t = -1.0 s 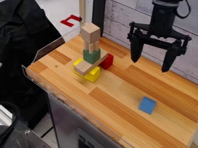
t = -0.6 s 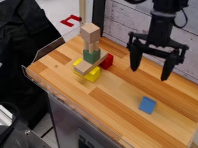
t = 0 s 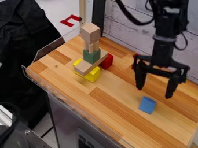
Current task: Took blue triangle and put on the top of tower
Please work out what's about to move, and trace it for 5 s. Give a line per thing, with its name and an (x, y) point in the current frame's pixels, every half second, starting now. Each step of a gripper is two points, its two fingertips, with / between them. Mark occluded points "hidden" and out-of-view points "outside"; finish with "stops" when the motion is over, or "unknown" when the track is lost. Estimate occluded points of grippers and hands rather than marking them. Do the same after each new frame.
blue triangular block: (148, 105) (148, 105) (148, 105) (148, 106) (148, 94) (146, 78) (130, 54) (110, 37) (88, 18) (86, 18) (87, 21)
black robot gripper: (140, 89)/(168, 98) (138, 99)/(166, 108) (137, 103)/(163, 112) (138, 106)/(160, 115) (138, 95)/(158, 104) (134, 79)/(154, 87) (118, 57)/(138, 64) (99, 39)/(118, 45) (78, 21)/(95, 25) (74, 21)/(91, 24) (76, 24)/(92, 27)

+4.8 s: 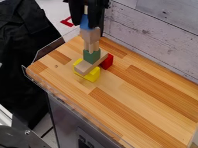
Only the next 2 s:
black robot gripper: (76, 25)/(92, 28) (76, 23)/(92, 26) (76, 20)/(93, 23) (74, 17)/(95, 21) (73, 14)/(98, 18)

